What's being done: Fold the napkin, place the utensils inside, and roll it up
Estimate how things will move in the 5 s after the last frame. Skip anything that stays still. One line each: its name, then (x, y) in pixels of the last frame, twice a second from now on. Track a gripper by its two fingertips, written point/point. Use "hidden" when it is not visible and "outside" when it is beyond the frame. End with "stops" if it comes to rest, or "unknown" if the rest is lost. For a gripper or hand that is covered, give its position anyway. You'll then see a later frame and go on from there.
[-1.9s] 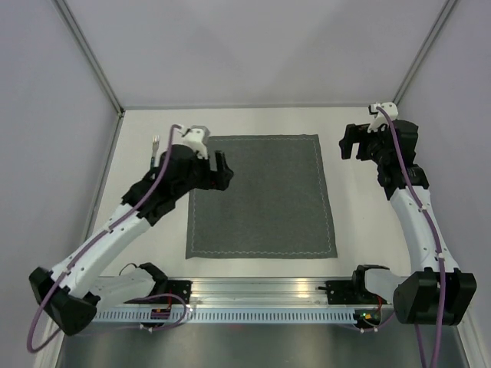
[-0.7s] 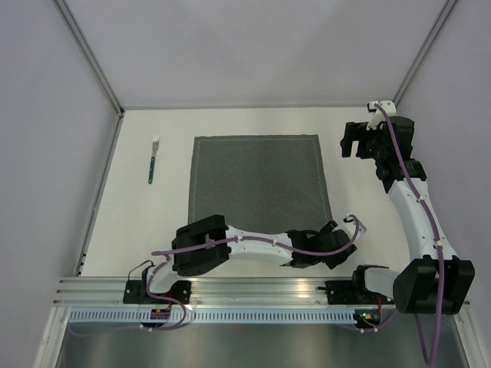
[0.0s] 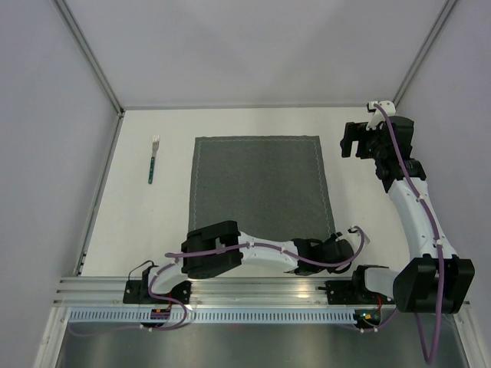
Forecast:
grey cloth napkin: (262, 198) (264, 200) (260, 198) (252, 192) (248, 188) (247, 186) (245, 184) (244, 183) stops
robot's left gripper: (333, 250)/(339, 258) (337, 255)/(337, 255) (317, 209)/(317, 209) (261, 172)/(261, 172) (239, 158)/(239, 158) (227, 145)/(227, 145) (218, 139)/(218, 139) (214, 137)/(214, 137) (208, 135)/(208, 135) stops

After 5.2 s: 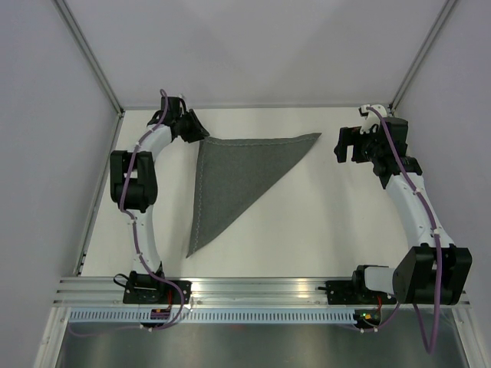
fork with green handle: hidden (153, 159) (153, 159) (155, 159) (166, 153) (205, 152) (248, 174) (259, 189) stops
robot's left gripper: (204, 137)/(208, 134) (177, 140)/(188, 135) (149, 159)/(159, 153) (150, 162)/(159, 158) (158, 158)/(158, 158) (223, 138)/(223, 138) (248, 179)/(248, 179) (260, 188)/(260, 188) stops
robot's right gripper: (336, 149)/(362, 145) (333, 152)/(358, 148) (330, 153)/(354, 147) (330, 153)/(353, 148) (329, 154)/(352, 149) stops

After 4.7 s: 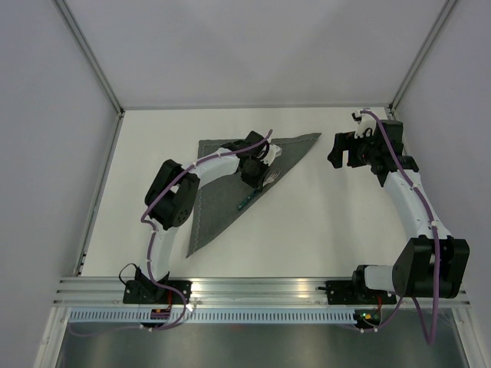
grey cloth napkin: (242, 180) (242, 180) (242, 180) (242, 180) (242, 180) (242, 180) (242, 180) (242, 180) (242, 179) (244, 175) (246, 170)
robot's left gripper: (260, 189)/(260, 189) (260, 189)/(261, 189) (257, 186)/(263, 190) (232, 139)/(243, 143) (163, 138)/(177, 137) (155, 150)/(169, 148) (156, 153)/(170, 152) (157, 155)/(171, 153) (160, 154)/(174, 153) (172, 149)/(186, 148) (193, 147)/(206, 147)
robot's right gripper: (329, 156)/(352, 152) (329, 156)/(352, 152) (329, 156)/(352, 152) (292, 168)/(311, 157) (218, 241)/(224, 220) (198, 263)/(200, 243) (193, 258)/(196, 240) (193, 251)/(194, 245) (192, 243)/(192, 243) (206, 205)/(206, 205) (246, 175)/(246, 175)

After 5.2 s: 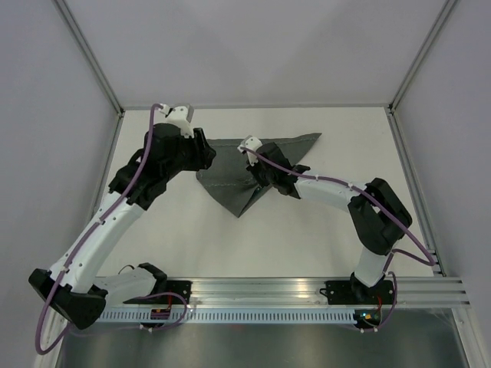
robot's left gripper: (203, 152)/(215, 152) (217, 165)/(228, 165) (224, 170)/(234, 171) (230, 177)/(239, 176) (245, 181)/(254, 181) (254, 174)/(262, 173) (259, 173)/(266, 173) (261, 175)/(268, 174) (261, 168)/(269, 168) (241, 152)/(250, 151) (214, 165)/(222, 163)
robot's right gripper: (257, 173)/(257, 173) (263, 169)/(263, 169) (269, 170)/(269, 170) (273, 163)/(284, 156) (299, 143)/(313, 141) (310, 143)/(322, 146) (311, 137)/(321, 141) (312, 138)/(316, 140) (313, 131)/(314, 131) (271, 138)/(272, 137) (252, 178)/(252, 178)

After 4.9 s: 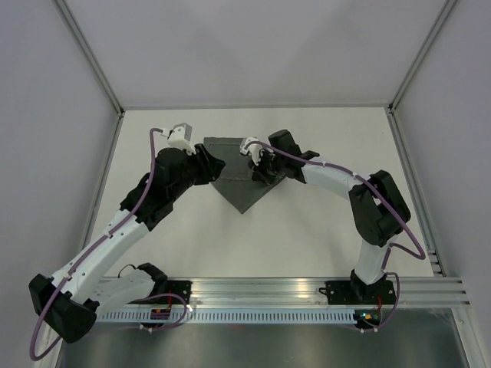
grey cloth napkin: (242, 170) (241, 171) (241, 171) (241, 171) (241, 171) (241, 171) (243, 170) (249, 168) (255, 169) stops
robot's left gripper: (215, 163)/(223, 162) (208, 171)/(217, 170) (208, 172)/(217, 171) (208, 175)/(218, 173) (211, 182)/(220, 180) (206, 186)/(206, 186) (211, 180)/(211, 180) (220, 167)/(220, 167) (226, 162)/(228, 161) (220, 151)/(229, 148) (209, 125)/(219, 121)
robot's right gripper: (253, 177)/(253, 176) (247, 181)/(248, 181) (244, 183)/(244, 182) (241, 202)/(244, 190) (237, 189)/(241, 176) (267, 150)/(274, 144) (269, 163)/(276, 156) (277, 176)/(284, 171) (283, 189)/(291, 184) (289, 175)/(299, 168) (273, 172)/(281, 157)

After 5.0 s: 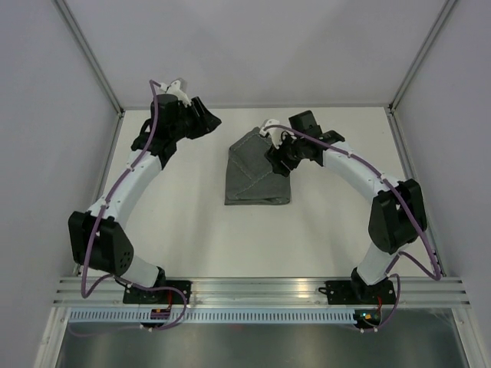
grey cloth napkin: (258, 169) (258, 169) (258, 169) (258, 169) (257, 168) (259, 168) (266, 170) (272, 171) (276, 173) stops
robot's left gripper: (209, 124)/(220, 121) (202, 143)/(213, 140) (200, 140)/(211, 138) (199, 141)/(211, 140) (201, 144)/(212, 143) (211, 147)/(221, 148) (231, 162)/(239, 165) (246, 178)/(253, 185) (263, 193)/(269, 204) (275, 195)/(279, 207) (275, 197)/(278, 208)
robot's right gripper: (274, 171)/(283, 156) (262, 201)/(265, 184) (259, 204)/(261, 187) (257, 202)/(259, 188) (257, 199)/(257, 192) (258, 198)/(258, 194) (268, 199)/(268, 196) (273, 202)/(273, 199) (277, 204)/(277, 202) (280, 205)/(280, 204) (280, 206)/(280, 204)

